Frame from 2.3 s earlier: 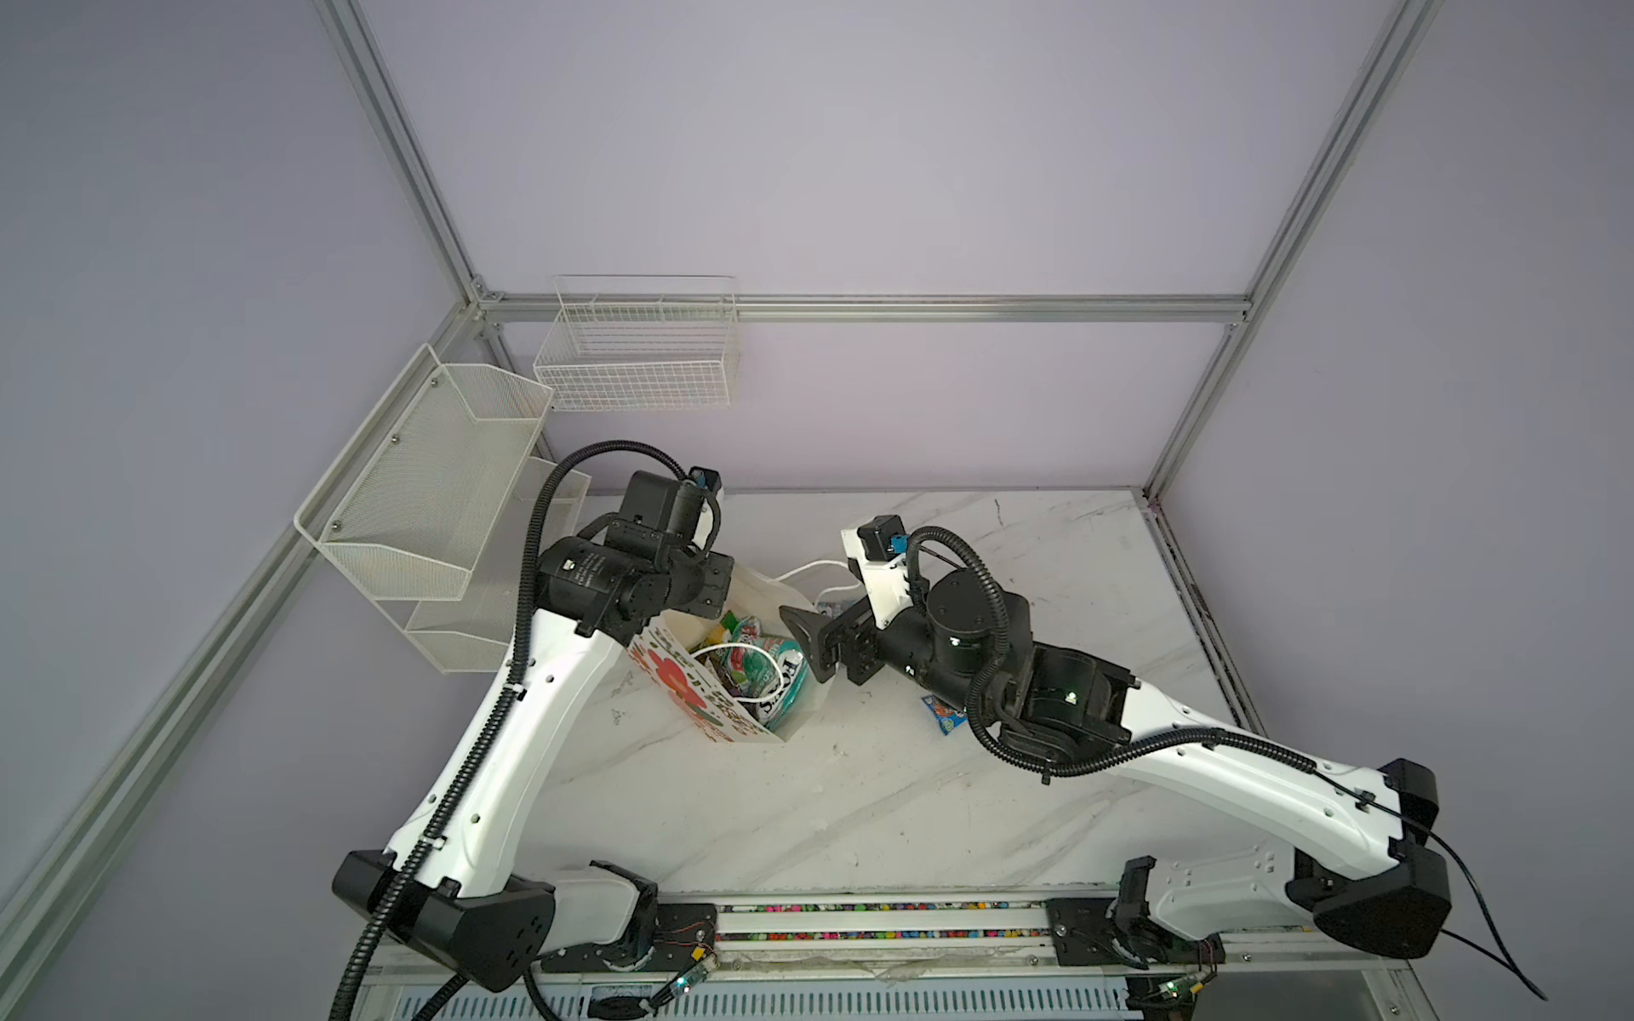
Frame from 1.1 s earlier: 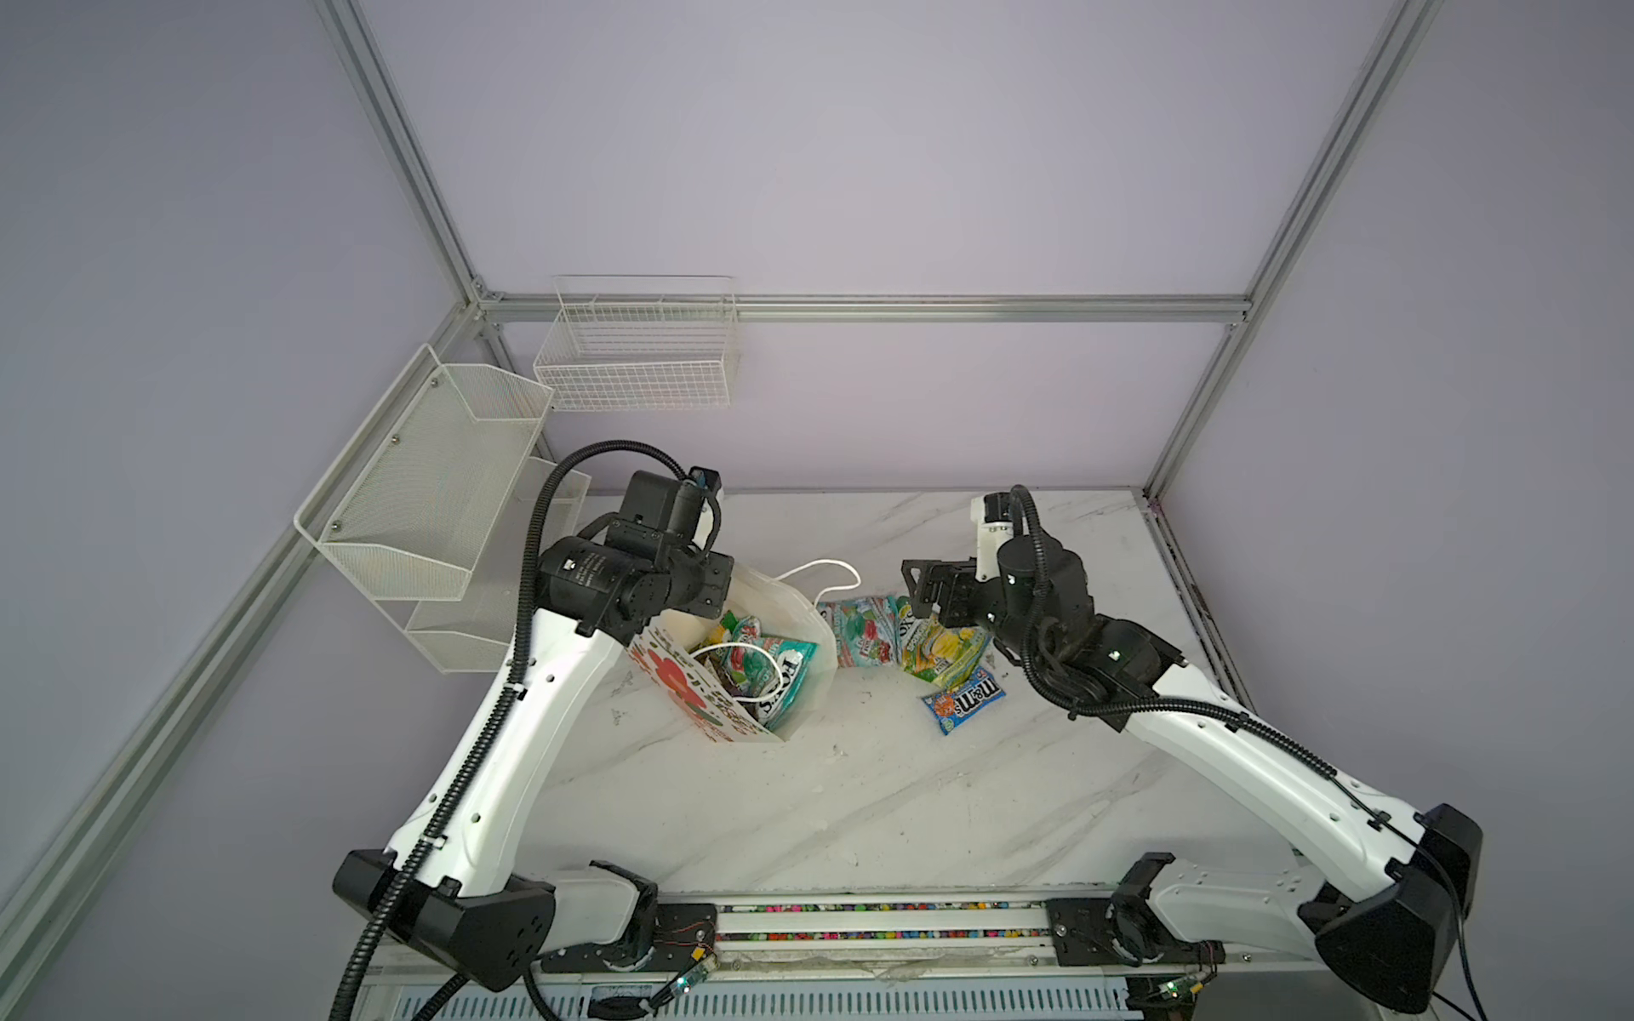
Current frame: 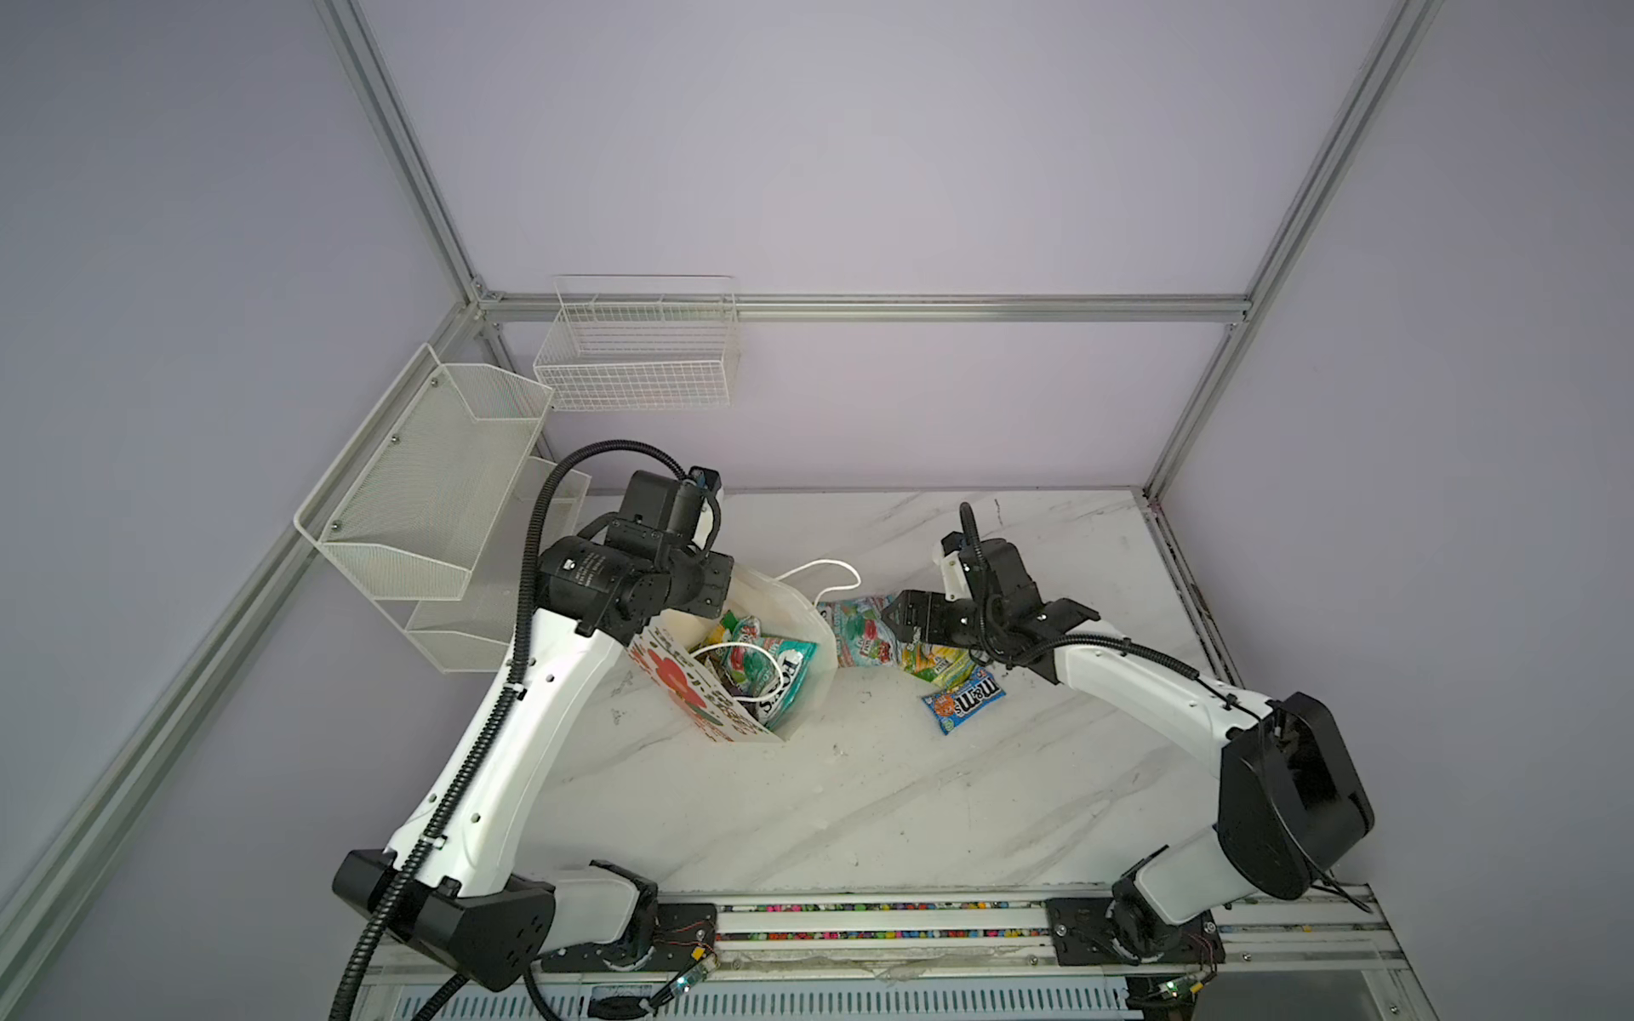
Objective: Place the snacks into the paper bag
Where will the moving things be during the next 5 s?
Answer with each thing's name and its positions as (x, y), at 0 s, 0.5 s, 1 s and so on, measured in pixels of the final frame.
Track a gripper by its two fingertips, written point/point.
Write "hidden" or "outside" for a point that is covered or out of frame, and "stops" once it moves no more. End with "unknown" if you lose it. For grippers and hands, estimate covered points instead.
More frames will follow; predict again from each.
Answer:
teal candy pouch: (866, 630) (866, 630) (866, 630) (866, 630) (866, 630) (870, 627) (871, 623) (865, 613) (864, 602) (870, 591) (880, 582)
robot's right gripper: (884, 615)/(933, 621) (877, 635)/(919, 641) (868, 635)/(903, 641) (864, 637)/(897, 642) (878, 639)/(884, 641) (884, 637)/(889, 638) (878, 635)/(884, 635) (869, 621)/(875, 620) (869, 621)/(875, 619) (879, 606)/(885, 604) (896, 599)/(903, 596)

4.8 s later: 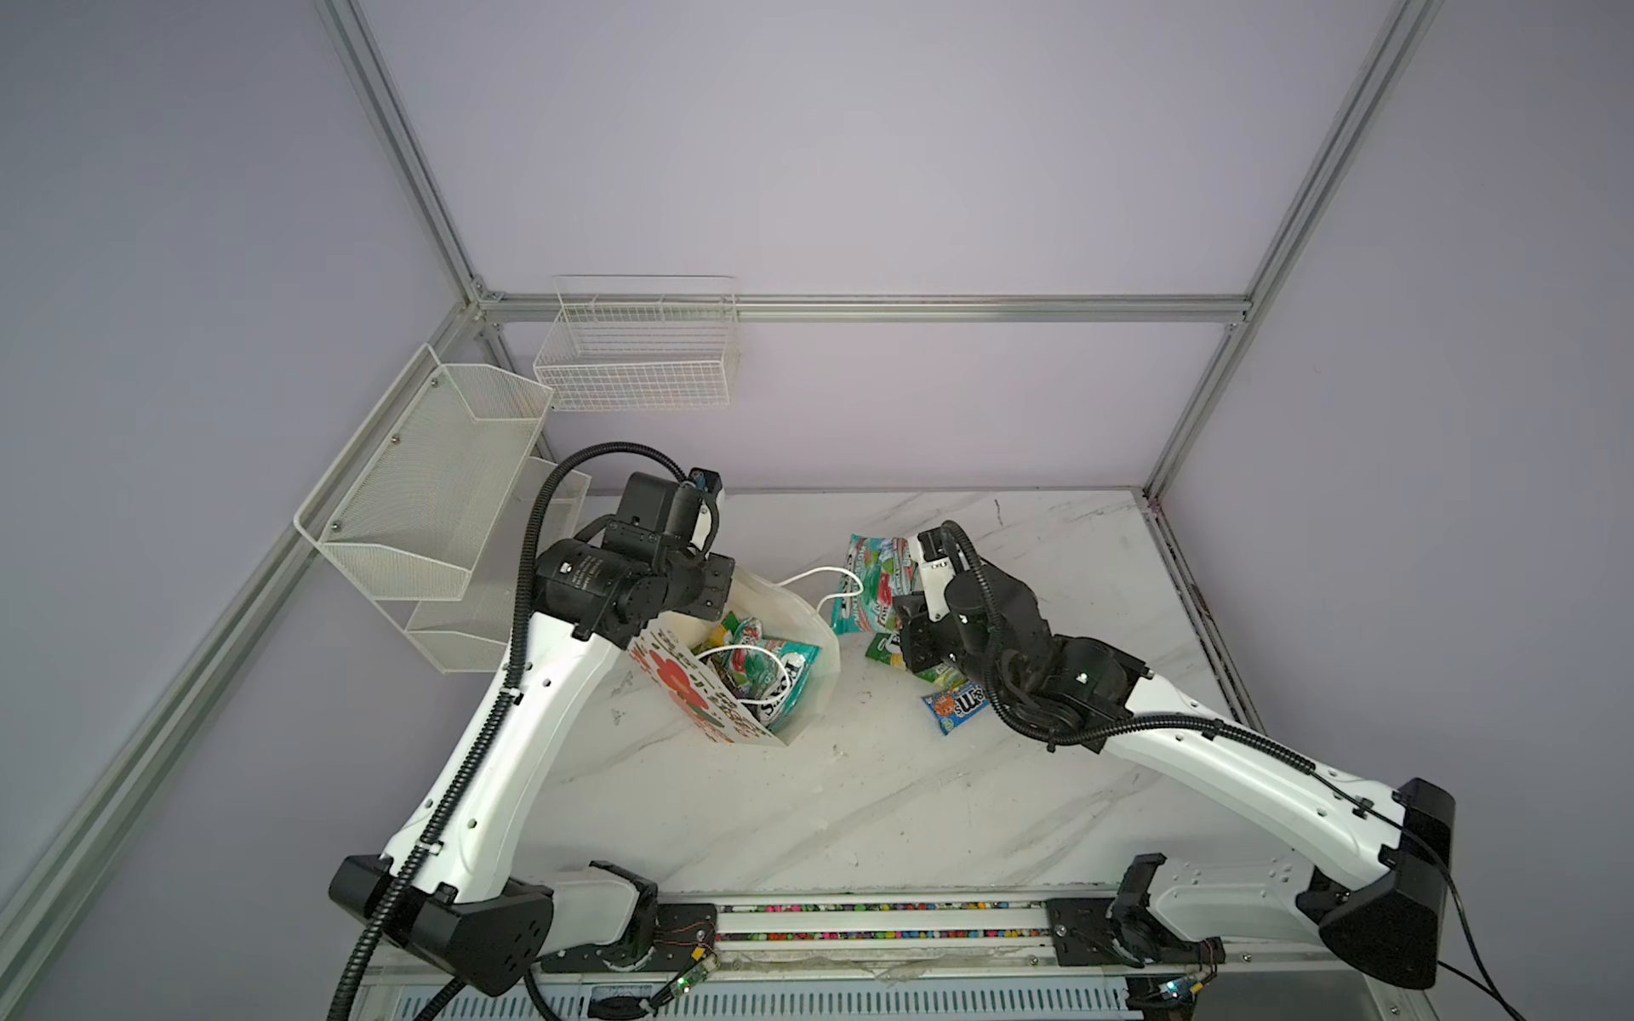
teal candy pouch: (878, 585) (885, 578) (896, 571) (900, 572) (902, 575) (901, 582) (852, 619) (814, 643) (822, 620) (804, 597) (786, 606)
robot's right gripper: (894, 601)/(901, 599) (900, 597)/(907, 595) (914, 593)/(921, 591) (928, 589)/(935, 587) (934, 595)/(941, 592) (925, 611)/(932, 606) (884, 653)/(892, 647) (853, 686)/(862, 680) (862, 666)/(871, 659) (846, 635)/(854, 628) (821, 633)/(828, 626)

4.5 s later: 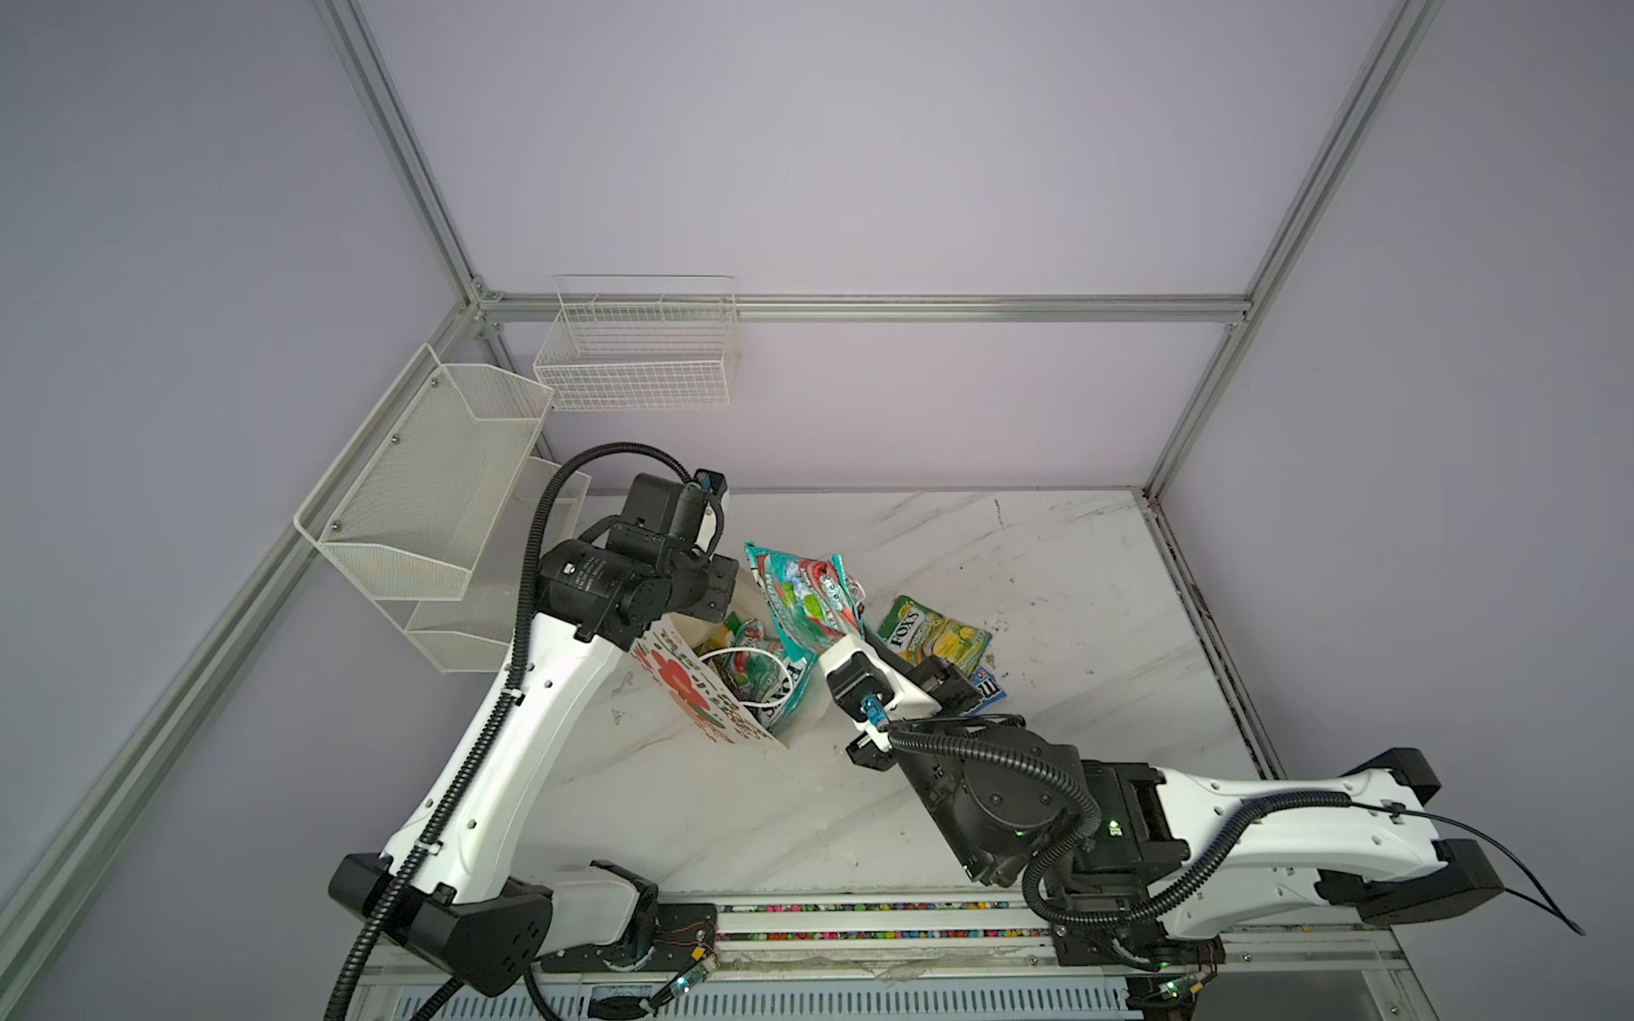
teal candy pouch: (804, 597) (786, 606) (772, 613) (776, 623) (795, 627) (783, 626) (754, 641) stops
robot's right gripper: (846, 635)/(854, 628) (821, 633)/(828, 626) (822, 631)/(829, 623) (831, 625)/(837, 619) (840, 645)/(846, 638) (818, 649)/(824, 643) (759, 652)/(801, 609) (804, 637)/(875, 586) (827, 653)/(889, 622) (820, 669)/(858, 652) (827, 674)/(830, 673)

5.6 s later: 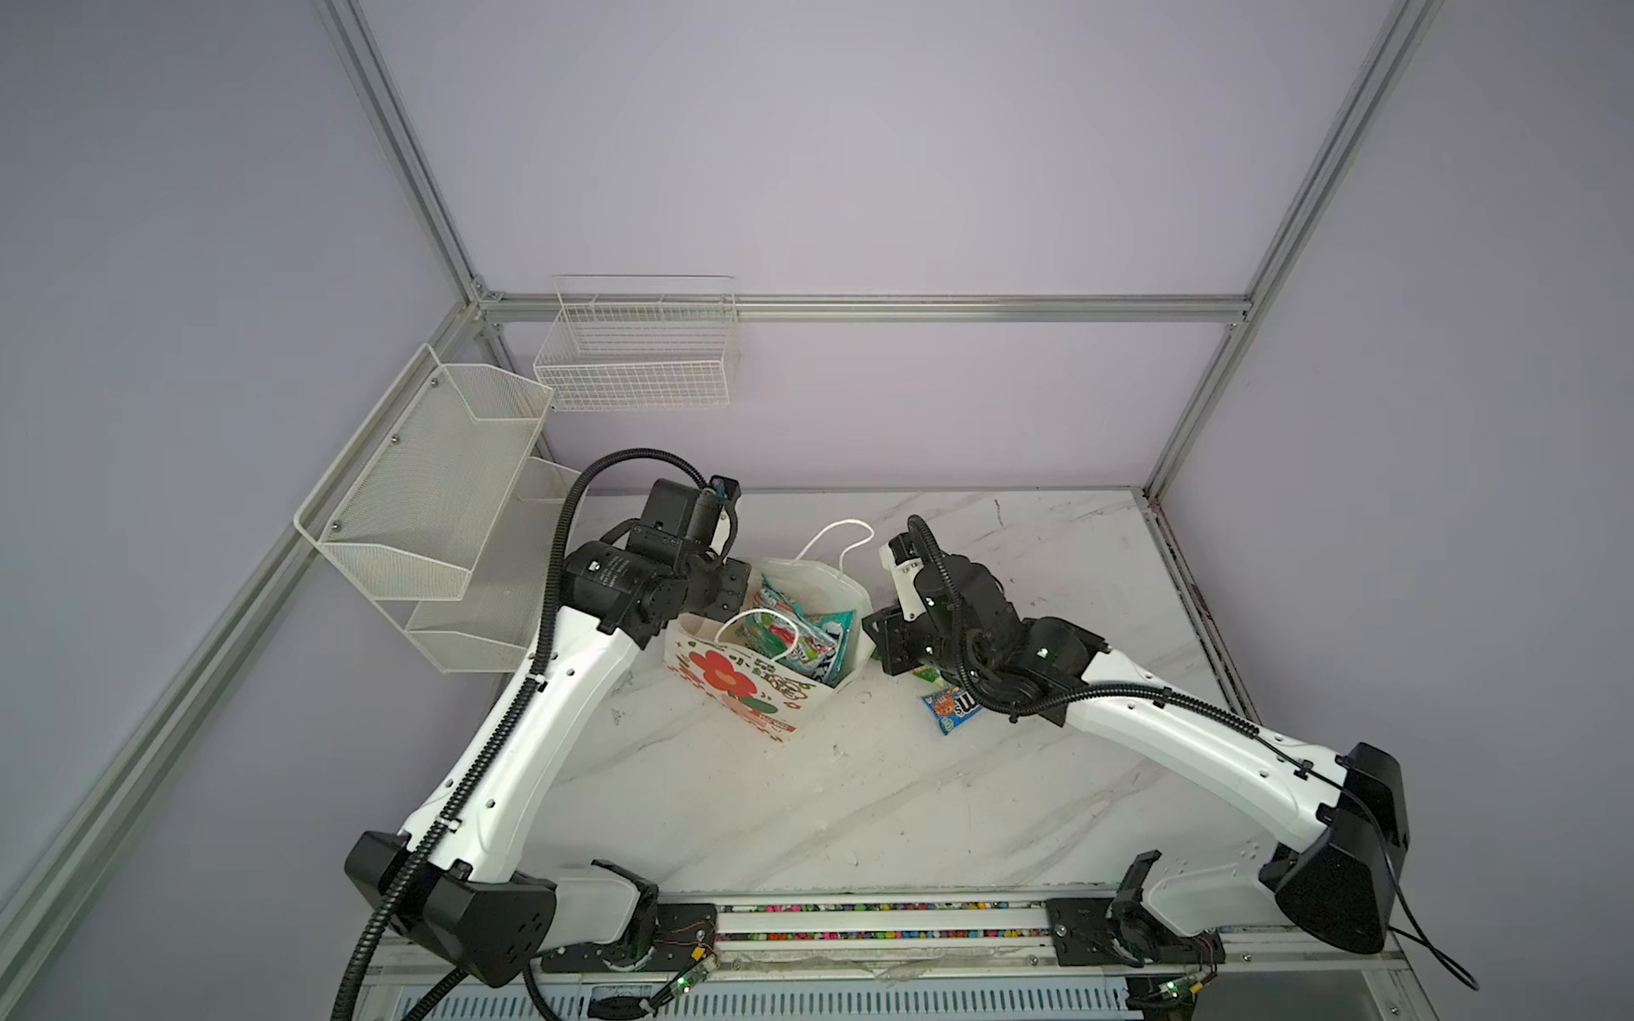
blue M&M's packet: (963, 699) (963, 699) (963, 699) (963, 699) (963, 699) (963, 699) (965, 694) (970, 682) (976, 669) (976, 642) (970, 620)
robot's right gripper: (864, 622)/(876, 618) (890, 590)/(951, 581) (954, 603)/(1012, 615) (962, 631)/(1017, 652) (958, 665)/(1011, 691) (961, 670)/(1013, 695) (955, 683)/(998, 700) (963, 685)/(976, 690) (980, 660)/(989, 663) (980, 622)/(986, 624) (974, 598)/(977, 599)

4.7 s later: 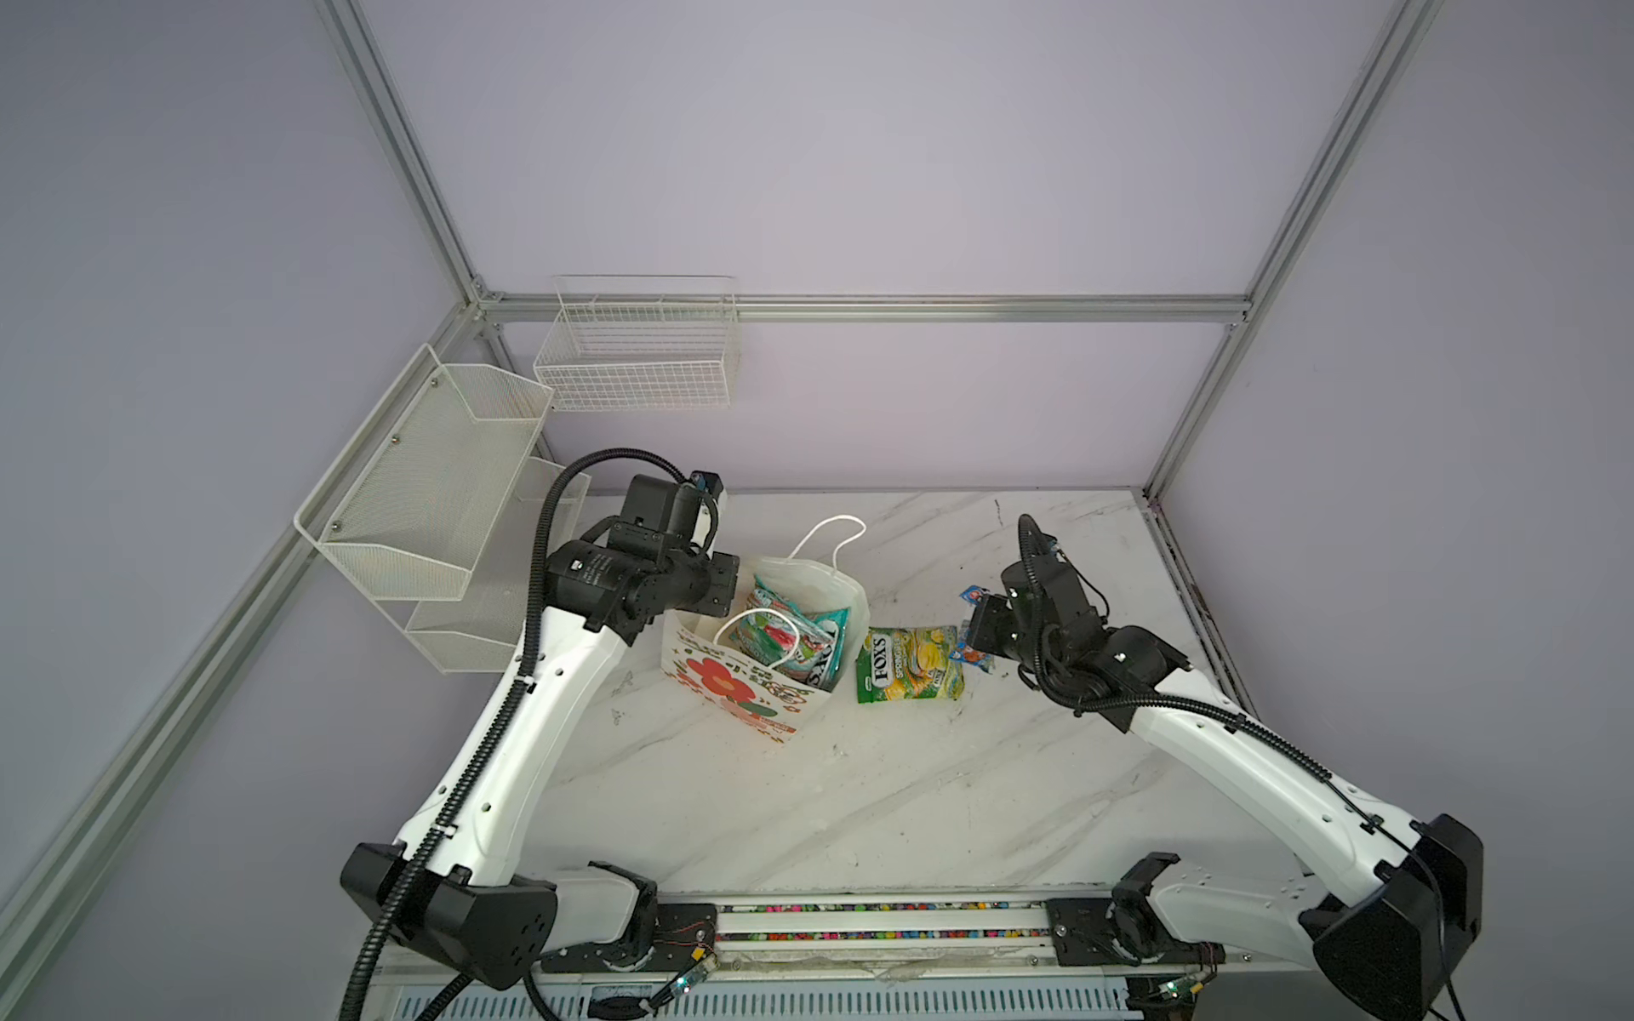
blue M&M's packet: (975, 628) (967, 615) (961, 610) (938, 605) (914, 606) (881, 611) (842, 618) (816, 616) (792, 610) hidden hidden
robot's right gripper: (977, 611)/(982, 612) (972, 599)/(975, 600) (965, 594)/(968, 594) (940, 586)/(942, 586) (917, 582)/(920, 582) (881, 585)/(886, 584) (833, 594)/(841, 590) (811, 589)/(819, 585) (780, 599)/(790, 593) (768, 604)/(779, 597) (762, 606)/(824, 572)

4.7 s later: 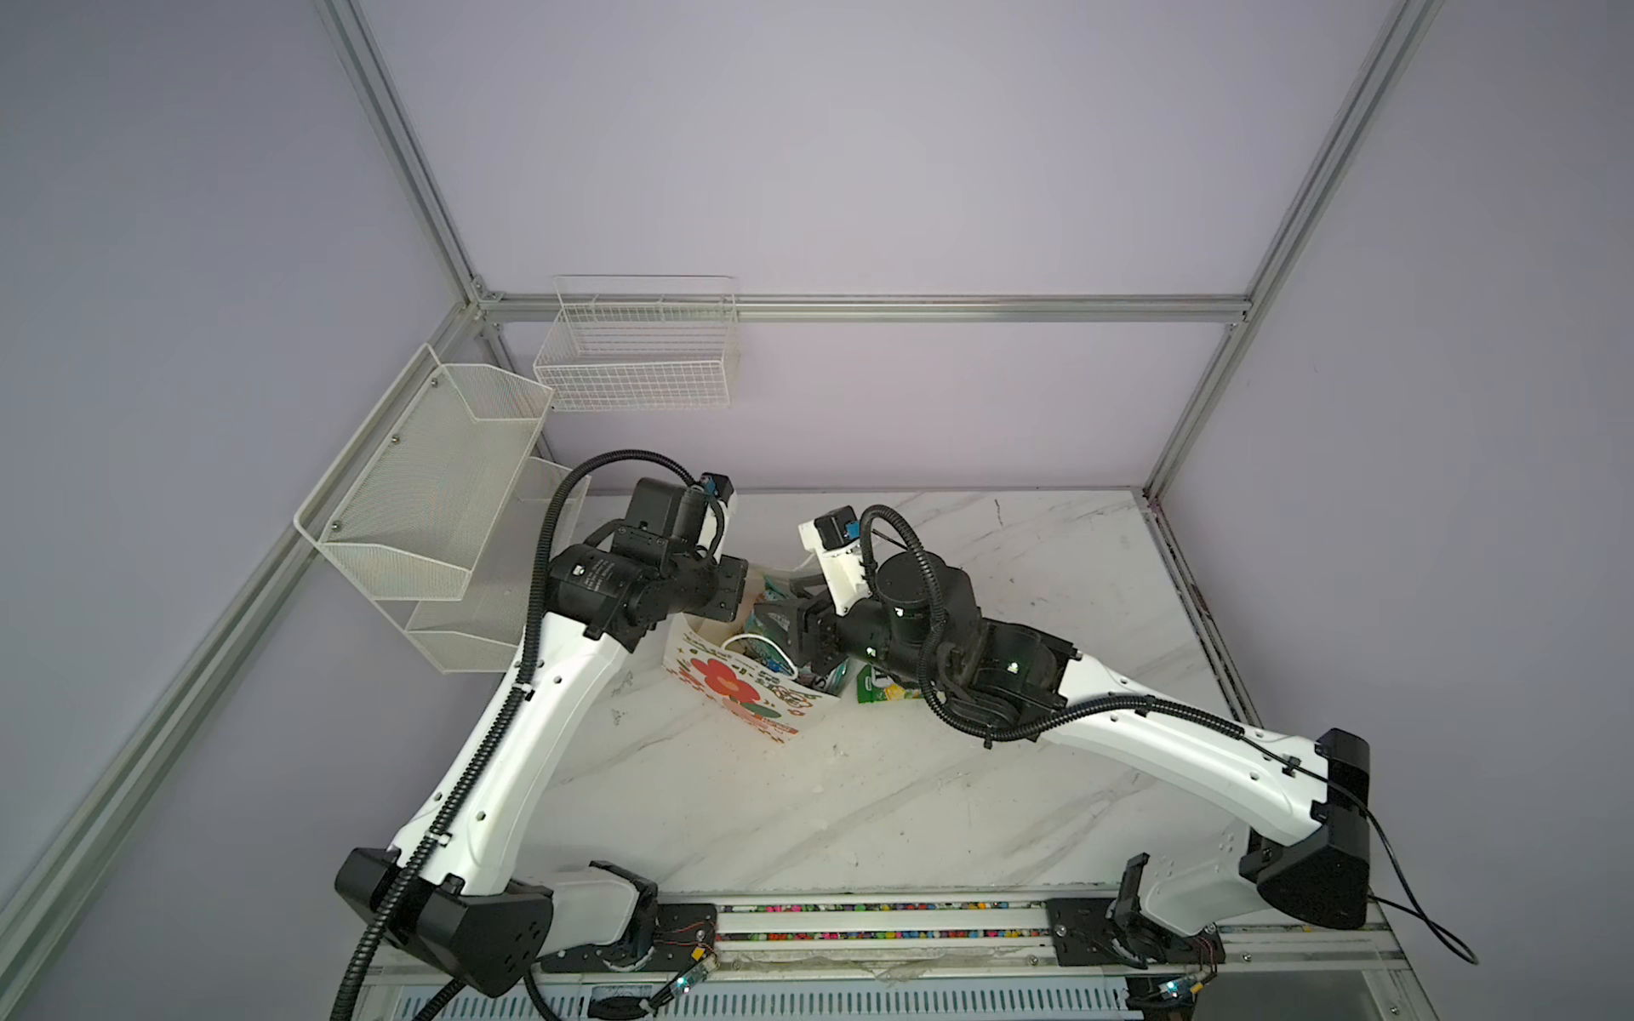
white paper bag with red flowers: (768, 648) (769, 648) (770, 648) (776, 644) (797, 628) (802, 628) (813, 627) (825, 625) (806, 624) (788, 623) (786, 625)
teal candy pouch: (802, 633) (803, 634) (804, 635) (807, 630) (820, 607) (824, 605) (835, 606) (845, 607) (825, 613) (806, 619) (802, 623)
robot's left gripper: (727, 579)/(729, 579) (727, 579)/(728, 579) (728, 579)/(729, 579) (727, 577)/(729, 578) (669, 525)/(746, 535) (704, 551)/(770, 558) (733, 559)/(780, 565) (765, 576)/(768, 577) (754, 581)/(757, 582) (742, 574)/(744, 574) (741, 574)/(743, 574)
robot's right gripper: (754, 610)/(789, 588) (811, 579)/(881, 550) (844, 559)/(912, 535) (842, 536)/(845, 534) (846, 542)/(849, 541) (848, 547)/(851, 546) (862, 558)/(865, 557) (899, 571)/(902, 570) (907, 584)/(912, 583) (874, 603)/(921, 588) (912, 573)/(977, 563)

